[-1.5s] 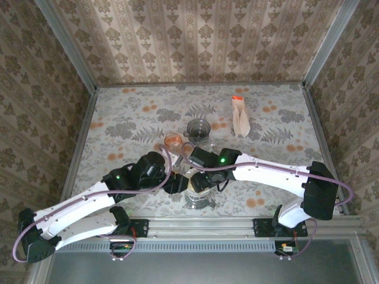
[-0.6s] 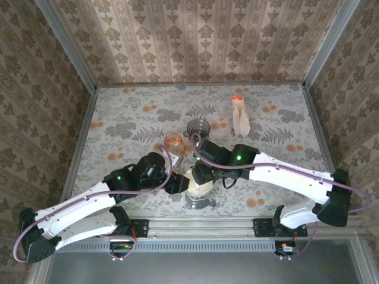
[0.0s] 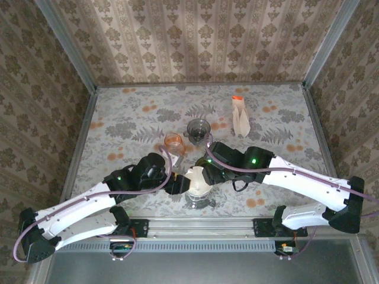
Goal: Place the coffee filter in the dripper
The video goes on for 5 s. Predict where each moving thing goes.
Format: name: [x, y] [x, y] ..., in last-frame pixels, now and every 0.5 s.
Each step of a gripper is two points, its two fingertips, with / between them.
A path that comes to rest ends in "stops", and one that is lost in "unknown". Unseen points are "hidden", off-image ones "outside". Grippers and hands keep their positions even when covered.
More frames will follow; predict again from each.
white paper coffee filter: [198, 180] [198, 180] [198, 180] [198, 180] [198, 180] [196, 180] [190, 179] [183, 178] [183, 178] [182, 179] [176, 178]
clear dripper on glass server: [198, 192] [198, 192] [198, 192] [198, 192] [198, 192] [196, 192] [191, 191] [185, 191] [184, 191] [183, 191] [178, 190]
olive green dripper: [207, 168] [207, 168] [207, 168] [207, 168] [207, 168] [206, 167] [201, 165] [197, 164] [196, 165] [195, 165] [193, 163]
robot's left gripper: [181, 178]/[190, 182] [180, 176]/[190, 182] [167, 165]/[183, 174] [151, 169]/[169, 172] [143, 169]/[162, 169] [135, 162]/[155, 164] [129, 161]/[149, 163] [126, 162]/[147, 163] [126, 162]/[146, 164] [124, 163]/[145, 164] [121, 161]/[142, 163]
robot's right gripper: [208, 174]/[221, 169] [211, 171]/[226, 164] [221, 177]/[236, 172] [222, 195]/[232, 192] [218, 197]/[225, 197] [213, 202]/[218, 202] [205, 200]/[209, 200] [198, 200]/[203, 200] [197, 206]/[202, 205] [195, 207]/[199, 206] [188, 205]/[192, 204]

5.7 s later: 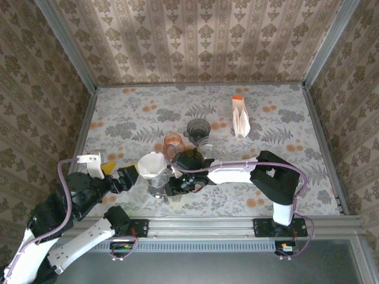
small clear glass pitcher: [208, 147] [208, 147] [208, 147] [208, 147] [208, 147] [208, 147] [209, 148] [211, 149] [214, 152] [217, 155] [220, 160]
robot's left gripper: [115, 163]/[135, 164] [116, 163]/[136, 165] [119, 165]/[139, 166] [118, 168]/[139, 169] [117, 166]/[138, 167] [130, 154]/[151, 157] [131, 153]/[152, 158] [131, 154]/[153, 158] stops
robot's right gripper: [167, 193]/[171, 193] [163, 190]/[167, 189] [167, 192]/[172, 191] [169, 191]/[180, 189] [173, 189]/[184, 184] [199, 161]/[213, 159] [214, 143]/[227, 143] [212, 148]/[221, 148] [214, 152]/[226, 152] [217, 159]/[228, 157] [221, 163]/[224, 163]

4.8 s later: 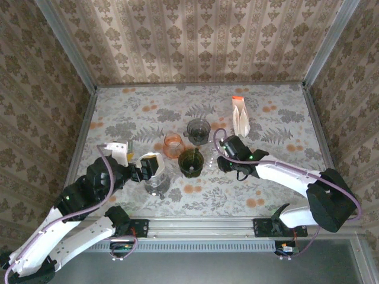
olive green dripper: [191, 163] [191, 163] [191, 163] [191, 163] [192, 161] [194, 158] [196, 154] [197, 150] [197, 146] [207, 144] [217, 143]
small clear glass pitcher: [219, 157] [221, 166] [221, 180] [222, 183] stops
robot's left gripper: [134, 153]/[155, 156] [134, 152]/[155, 155] [135, 151]/[156, 154] [135, 151]/[156, 154] [124, 149]/[146, 152] [121, 151]/[143, 154] [123, 152]/[145, 156] stops
robot's right gripper: [220, 162]/[226, 161] [222, 174]/[224, 173] [220, 193]/[223, 192] [213, 194]/[227, 187] [191, 179]/[203, 175] [177, 179]/[186, 177] [191, 169]/[200, 168] [201, 158]/[211, 158] [174, 166]/[184, 165] [189, 157]/[199, 157] [220, 147]/[230, 148]

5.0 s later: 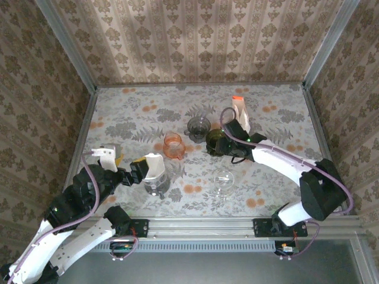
olive green dripper: [217, 143] [218, 143] [219, 141] hidden hidden [227, 145] [227, 168] [225, 170] [223, 173] [222, 176] [218, 175]
small clear glass pitcher: [224, 183] [224, 183] [224, 183] [224, 183] [224, 183] [224, 183] [223, 184] [222, 188] [221, 190] [221, 190] [217, 189]
robot's left gripper: [123, 154]/[145, 158] [123, 156]/[145, 159] [124, 154]/[146, 158] [125, 154]/[147, 158] [126, 154]/[147, 158] [128, 154]/[150, 158] [130, 153]/[152, 157] stops
robot's right gripper: [220, 147]/[230, 149] [209, 155]/[219, 156] [206, 153]/[220, 154] [213, 150]/[219, 151] [220, 148]/[222, 148] [232, 158]/[234, 158] [235, 180]/[237, 179] [234, 183]/[236, 182] [233, 185]/[235, 184] [231, 189]/[233, 188] [229, 190]/[231, 189]

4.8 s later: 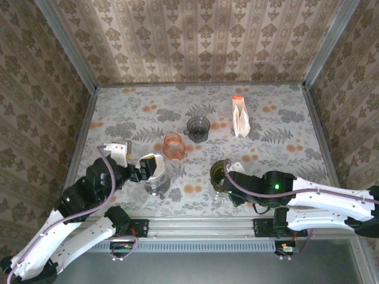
olive green dripper: [223, 175] [210, 176] [202, 176] stops
small clear glass pitcher: [221, 189] [210, 189] [203, 189] stops
robot's right gripper: [231, 190]/[233, 189] [222, 191]/[224, 190] [209, 189]/[211, 188] [202, 195]/[216, 185] [220, 160]/[234, 156] [231, 119]/[238, 120] [235, 105]/[239, 105] [236, 108]/[240, 108] [236, 108]/[239, 108] [237, 110]/[238, 110] [240, 97]/[241, 97]

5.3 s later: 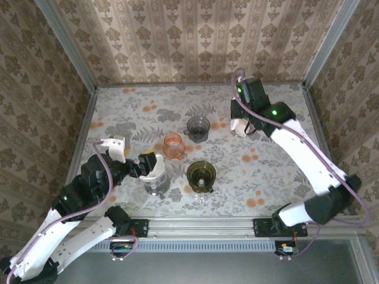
white paper coffee filter: [235, 117] [225, 134] [214, 152] [204, 169] [203, 170] stops
robot's left gripper: [131, 146]/[153, 151] [132, 147]/[154, 152] [132, 147]/[153, 154] [134, 148]/[154, 156] [135, 150]/[155, 158] [138, 151]/[158, 159] [169, 156]/[182, 168] [187, 170]/[194, 178] [190, 173]/[195, 178] stops
robot's right gripper: [239, 103]/[240, 103] [224, 144]/[224, 144] [215, 161]/[216, 161] [204, 154]/[205, 154] [207, 157]/[208, 157] [206, 163]/[206, 163] [206, 165]/[207, 165] [206, 165]/[207, 165] [206, 165]/[206, 165] [204, 165]/[212, 162] [206, 167]/[219, 164]

